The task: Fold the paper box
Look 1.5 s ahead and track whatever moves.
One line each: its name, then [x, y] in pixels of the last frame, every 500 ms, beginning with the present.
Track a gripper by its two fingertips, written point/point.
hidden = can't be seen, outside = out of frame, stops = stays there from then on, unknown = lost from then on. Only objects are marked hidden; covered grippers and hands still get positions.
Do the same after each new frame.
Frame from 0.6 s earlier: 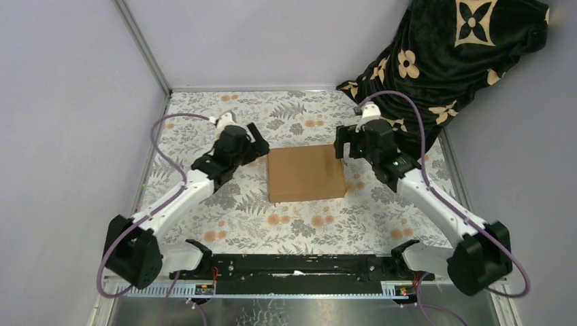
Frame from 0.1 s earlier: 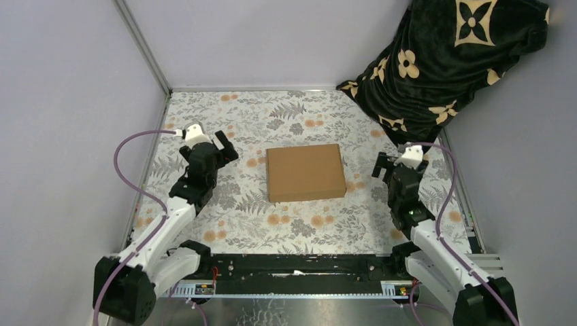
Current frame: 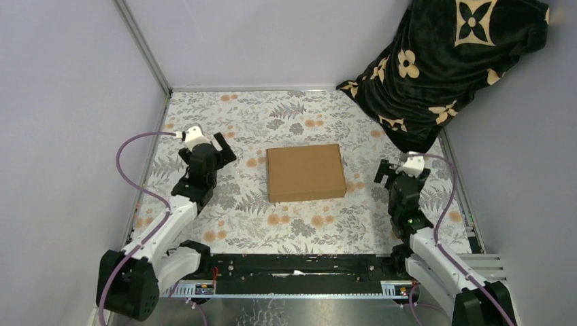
robot's left gripper: [206, 155]/[228, 145] [197, 163]/[219, 156] [201, 154]/[222, 150] [205, 155]/[227, 153]

